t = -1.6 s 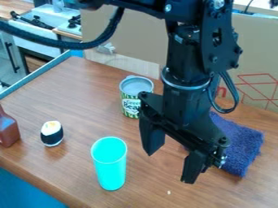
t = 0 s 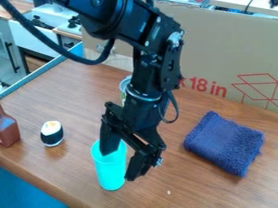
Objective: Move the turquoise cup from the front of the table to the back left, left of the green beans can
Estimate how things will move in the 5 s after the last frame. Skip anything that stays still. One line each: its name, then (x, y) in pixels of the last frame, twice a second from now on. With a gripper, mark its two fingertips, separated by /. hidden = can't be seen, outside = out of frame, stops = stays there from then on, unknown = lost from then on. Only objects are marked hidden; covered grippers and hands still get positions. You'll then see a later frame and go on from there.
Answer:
turquoise cup: (109, 163) (109, 164) (106, 166) (109, 149) (111, 80) (65, 47) (56, 59) (59, 72) (60, 74) stops
black robot gripper: (104, 155)/(129, 180) (105, 165)/(126, 188) (105, 173)/(120, 189) (112, 159)/(117, 162) (118, 86)/(122, 88) (73, 51)/(78, 52) (63, 62)/(67, 63) (65, 75)/(68, 76) (54, 71)/(65, 74) (39, 65)/(61, 68) (25, 59)/(56, 63)

